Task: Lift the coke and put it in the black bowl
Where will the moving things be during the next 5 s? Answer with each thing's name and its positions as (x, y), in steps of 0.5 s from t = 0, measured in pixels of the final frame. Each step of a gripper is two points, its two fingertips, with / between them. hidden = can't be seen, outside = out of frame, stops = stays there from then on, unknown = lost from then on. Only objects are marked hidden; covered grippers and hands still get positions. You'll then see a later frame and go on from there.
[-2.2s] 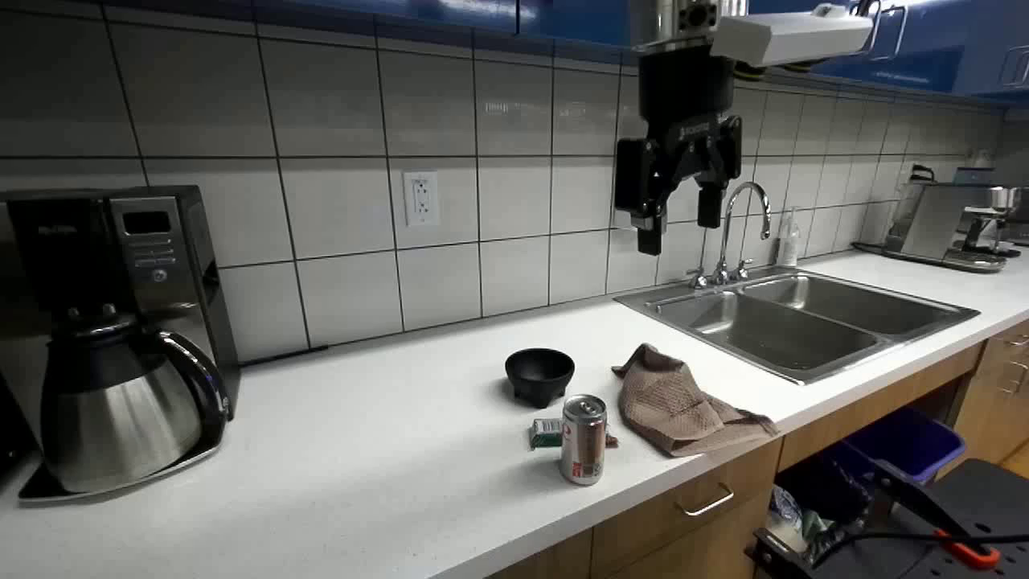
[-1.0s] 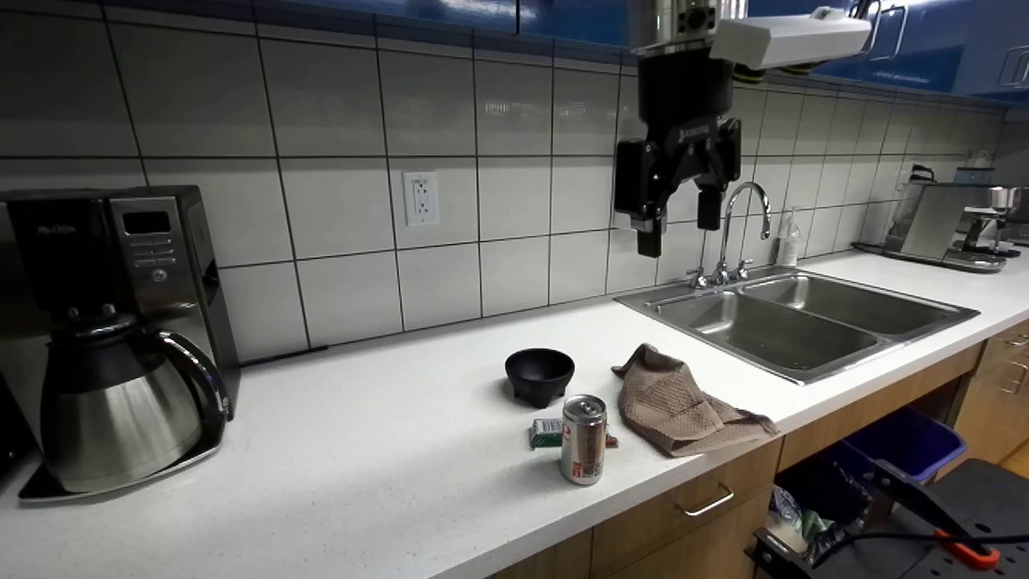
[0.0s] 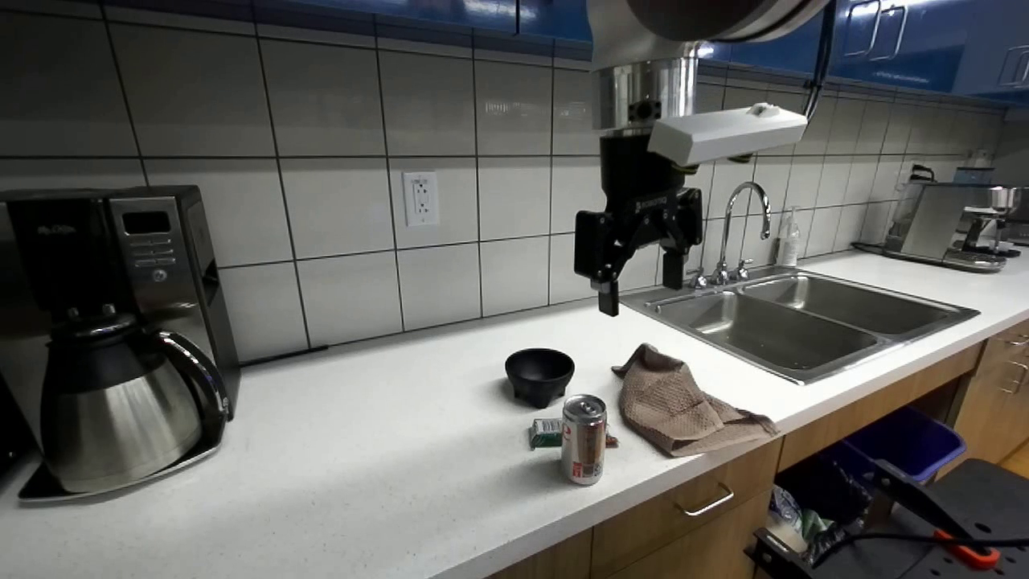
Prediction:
gripper: (666, 286)/(611, 311) (651, 330)/(595, 354) (640, 356)/(585, 381) (620, 377)/(566, 400) (609, 388)/(557, 412) (610, 403)/(558, 429) (614, 414)/(562, 442) (613, 417)/(561, 445) (609, 421)/(558, 449) (606, 423)/(554, 451) (602, 432)/(567, 451)

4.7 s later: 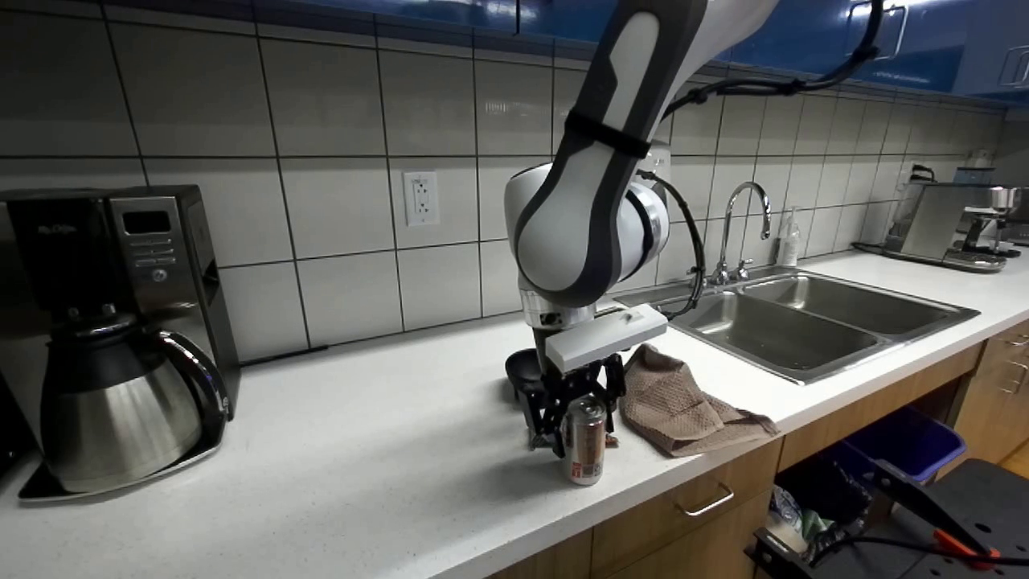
silver coke can: (584, 439) (588, 433) (585, 372) (579, 346) (565, 344) (554, 340) (544, 345) (539, 354) (539, 361) stops
gripper: (604, 429)/(560, 453) (607, 426)/(572, 444) (604, 368)/(568, 381) (600, 343)/(563, 354) (585, 341)/(549, 351) (573, 339)/(539, 348) (563, 341)/(530, 350) (557, 352)/(524, 360) (556, 358)/(524, 366) (561, 355)/(515, 365) (559, 341)/(509, 351)

